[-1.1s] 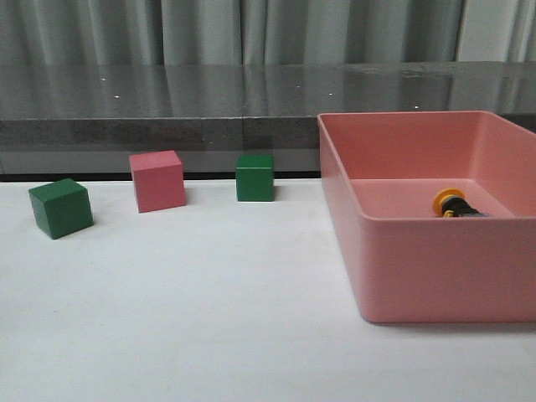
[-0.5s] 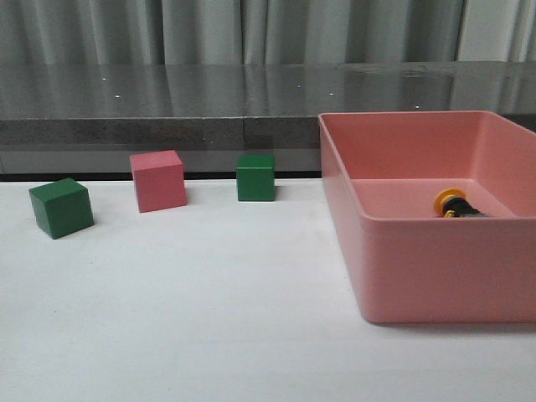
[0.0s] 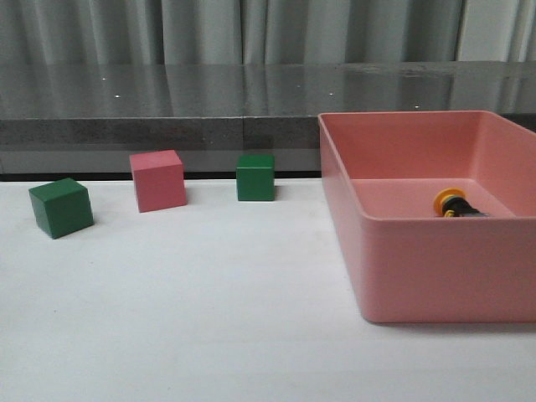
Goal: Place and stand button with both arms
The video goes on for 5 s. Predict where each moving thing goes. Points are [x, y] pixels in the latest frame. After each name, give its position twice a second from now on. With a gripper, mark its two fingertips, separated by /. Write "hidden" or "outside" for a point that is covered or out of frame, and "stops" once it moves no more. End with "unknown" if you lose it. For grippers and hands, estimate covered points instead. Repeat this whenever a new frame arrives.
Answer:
yellow-capped push button switch: [463, 210] [463, 210] [463, 210] [463, 210] [433, 193] [298, 90] [188, 196] [181, 248] [182, 255] stops
robot's right gripper: outside [478, 28]/[516, 32] [438, 151]/[487, 150] [440, 217]/[486, 213] [451, 234]/[482, 231] [316, 91]/[338, 81] [185, 218]/[193, 196] [190, 268]/[197, 240] [191, 131]/[203, 121] outside outside

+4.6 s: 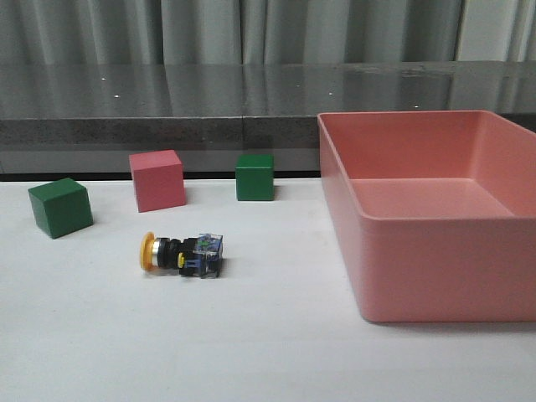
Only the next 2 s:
robot's left gripper: outside outside outside outside [102, 112]/[97, 118]

